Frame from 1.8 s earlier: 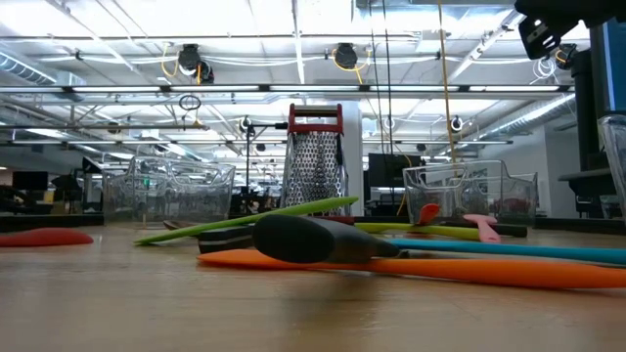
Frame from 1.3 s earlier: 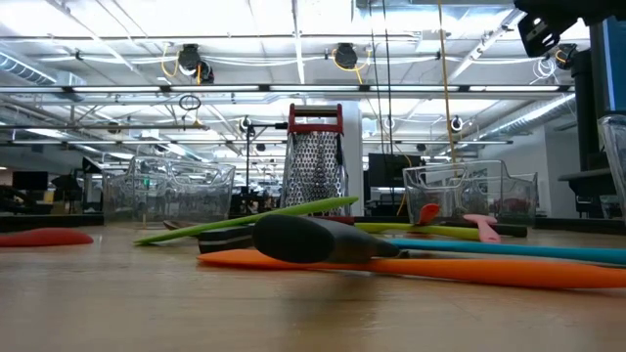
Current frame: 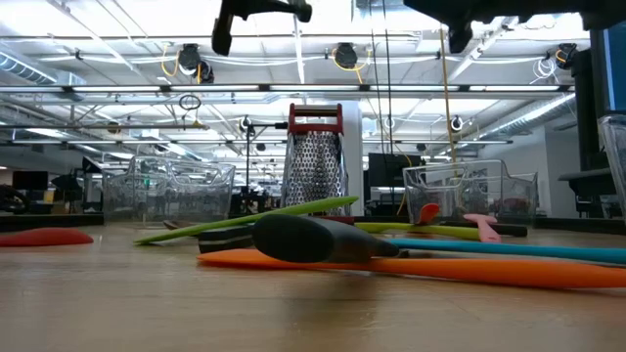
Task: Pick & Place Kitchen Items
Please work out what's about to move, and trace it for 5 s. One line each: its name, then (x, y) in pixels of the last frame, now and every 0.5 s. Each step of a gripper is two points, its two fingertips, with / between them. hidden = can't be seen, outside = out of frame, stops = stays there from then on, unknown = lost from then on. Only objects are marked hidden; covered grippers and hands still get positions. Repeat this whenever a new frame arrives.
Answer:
black knife: hidden hidden hidden hidden hidden (352, 12) (361, 17) (383, 30) (442, 65) (458, 97) (462, 120)
robot's left gripper: (299, 2)/outside outside outside outside outside (353, 2)/outside outside outside (266, 44)/(290, 35) (260, 80)/(281, 79) (267, 100)/(283, 98)
robot's right gripper: outside/(403, 0) outside/(372, 20) (339, 2)/(344, 26) (337, 4)/(345, 28) (342, 23)/(346, 32) (343, 25)/(346, 31) (346, 29)/(349, 35) (381, 53)/(384, 57) (444, 85)/(448, 88) (459, 111)/(465, 114) (476, 140)/(482, 141)

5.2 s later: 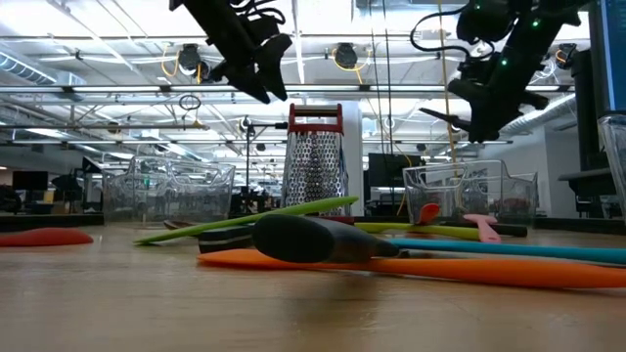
black knife: (457, 121) (450, 128) (474, 142) (480, 147) (487, 152) (485, 165) (477, 184) (471, 201) (471, 207) (470, 214) (469, 216)
robot's left gripper: (270, 102)/(286, 99) (278, 100)/(293, 94) (282, 97)/(298, 90) (286, 95)/(301, 86) (289, 94)/(304, 84) (292, 91)/(306, 80) (292, 91)/(307, 80) (292, 91)/(307, 80) (292, 91)/(307, 80) (292, 91)/(307, 80) (298, 87)/(312, 72)
robot's right gripper: (472, 139)/(477, 139) (479, 144)/(480, 141) (512, 145)/(510, 142) (516, 138)/(512, 134) (504, 139)/(499, 136) (495, 166)/(490, 163) (507, 183)/(501, 180) (502, 192)/(495, 187) (506, 196)/(496, 190) (498, 176)/(489, 168) (488, 135)/(483, 126)

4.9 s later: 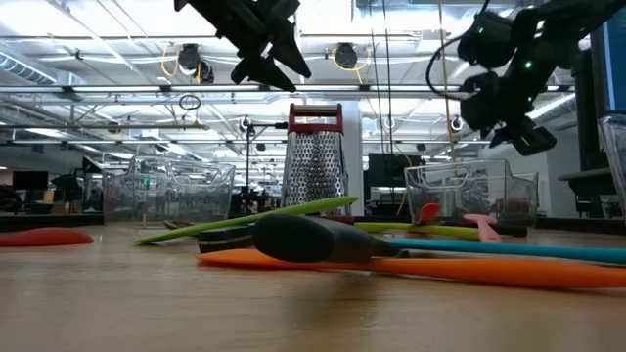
green spatula: (246, 219) (246, 219) (246, 219) (246, 219) (246, 219) (246, 219) (243, 216) (227, 200) (233, 100) hidden hidden
robot's left gripper: (296, 89)/(310, 76) (305, 74)/(319, 51) (299, 45)/(313, 8) (297, 74)/(310, 37) (305, 170)/(316, 162) (309, 203)/(320, 206) (290, 228)/(296, 236) (291, 223)/(292, 224) (283, 99)/(284, 97) outside outside
robot's right gripper: (490, 143)/(483, 134) (474, 120)/(475, 111) (435, 88)/(436, 88) (434, 66)/(432, 71) (435, 65)/(432, 69) (436, 66)/(433, 71) (436, 67)/(433, 71) (436, 67)/(433, 71) (433, 60)/(430, 65) outside/(422, 0) outside

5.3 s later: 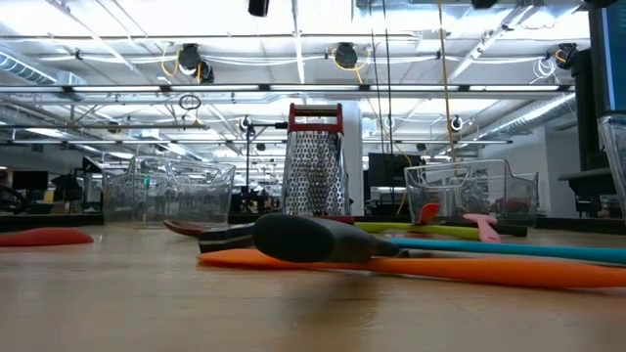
green spatula: hidden hidden (363, 12) (362, 15) (361, 18) (360, 20) (359, 21) (363, 22) (370, 24) (379, 26) (389, 28)
robot's left gripper: outside outside (378, 18)/(379, 15) (373, 26)/(374, 22) (382, 29)/(383, 25) (379, 36)/(379, 33) (382, 29)/(383, 27) (382, 35)/(382, 33) (393, 37)/(394, 35) (393, 44)/(394, 37) (382, 62)/(386, 36)
robot's right gripper: outside outside outside (363, 5)/outside (360, 17)/outside (363, 15)/outside (359, 22)/(357, 4) (357, 21)/(355, 3) (354, 18)/(353, 13) (359, 25)/(359, 23) (368, 27)/(368, 25)

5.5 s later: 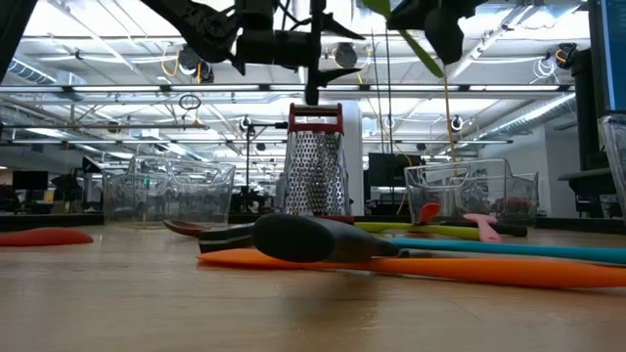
green spatula: (399, 29) (439, 21) (474, 13) (493, 5) hidden hidden hidden (597, 15) hidden hidden hidden
robot's left gripper: (360, 67)/(363, 37) (354, 68)/(359, 41) (358, 38)/(369, 8) outside outside outside outside outside outside outside outside
robot's right gripper: (389, 24)/(390, 22) outside outside outside outside outside outside outside outside outside outside

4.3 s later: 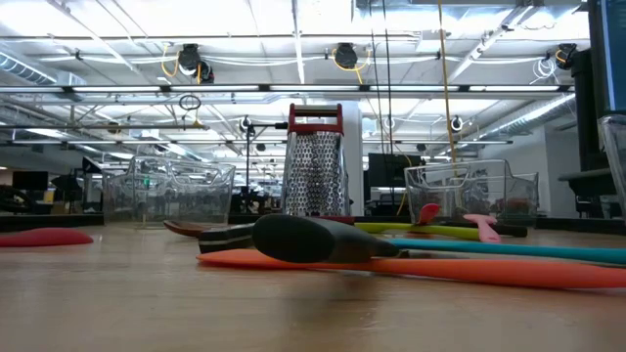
robot's left gripper: outside outside outside outside outside outside outside (352, 2)/outside (391, 27)/outside (405, 90)/(435, 62) (400, 155)/(432, 133)

